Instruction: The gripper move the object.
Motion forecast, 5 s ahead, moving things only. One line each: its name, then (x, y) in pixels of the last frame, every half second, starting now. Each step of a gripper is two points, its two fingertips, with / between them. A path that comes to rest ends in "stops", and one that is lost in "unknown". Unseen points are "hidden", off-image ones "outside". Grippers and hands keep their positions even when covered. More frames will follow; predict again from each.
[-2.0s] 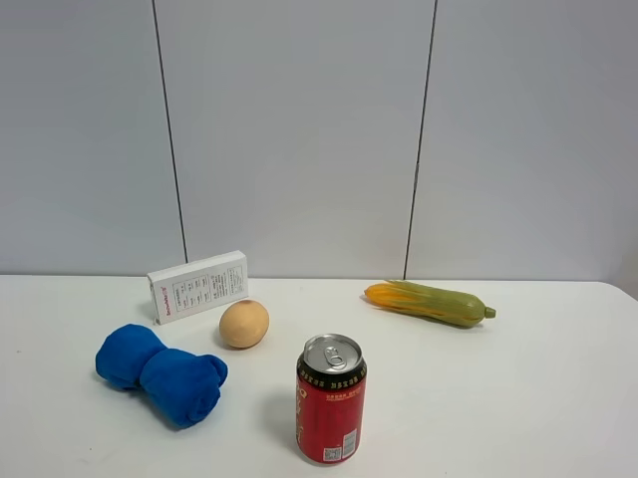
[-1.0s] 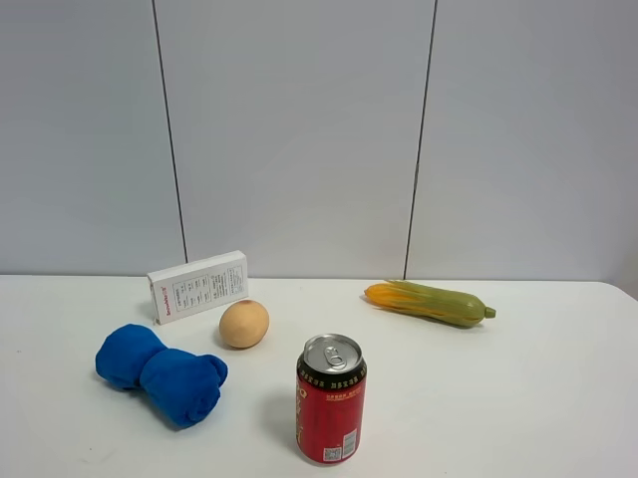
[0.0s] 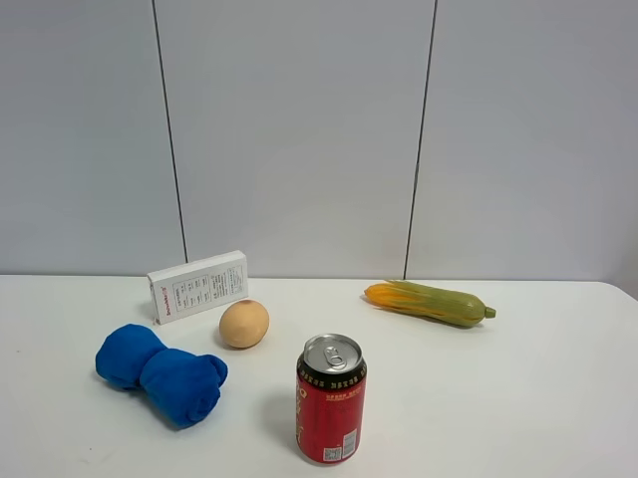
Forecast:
black robot gripper: outside outside outside (31, 219)/(135, 168) (82, 282)/(179, 228) (96, 344)/(189, 286) (104, 369)/(194, 308) (113, 395)/(199, 329) (119, 407)/(203, 342) (123, 407)/(205, 347) (127, 408)/(208, 353)

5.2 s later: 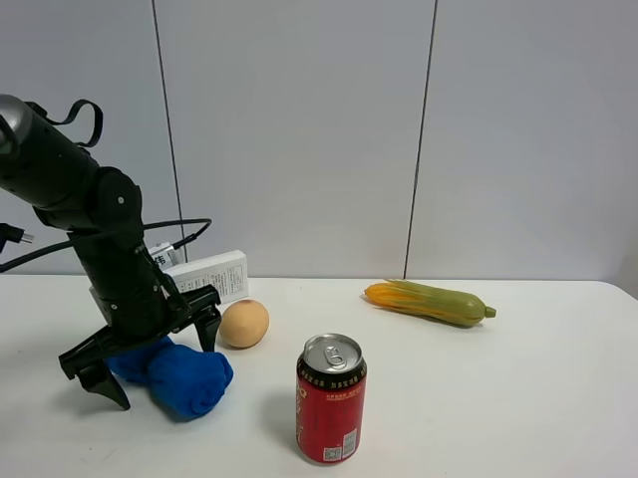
rolled blue towel: (168, 371) (169, 358) (199, 324) (274, 257) (349, 190) (361, 246) (364, 295) (360, 317) (351, 339) stops
black robot gripper: (129, 408)/(209, 356) (142, 372)/(190, 347) (181, 326)/(208, 315) (260, 266)/(281, 249) (338, 207)/(355, 183) (354, 263)/(369, 240) (357, 308)/(373, 287) (351, 326)/(368, 310) (338, 344)/(358, 334) (328, 345)/(370, 327) (314, 339)/(387, 312)

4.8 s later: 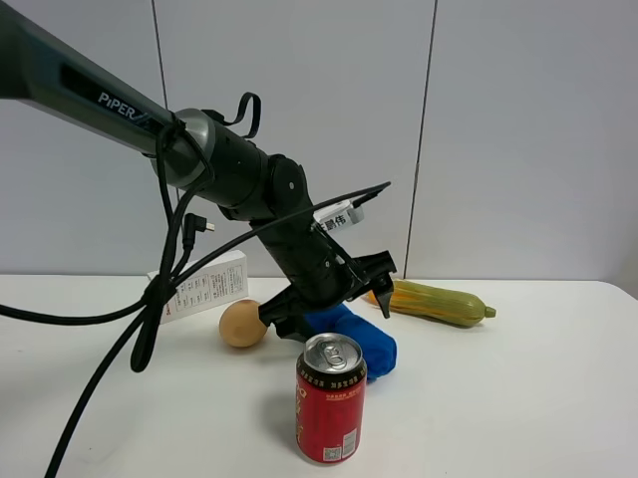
black robot gripper: (315, 345)/(387, 318) (310, 328)/(385, 302) (229, 263)/(307, 249) (148, 197)/(229, 196) (72, 143)/(145, 151) (12, 125)/(42, 131) outside outside outside outside outside

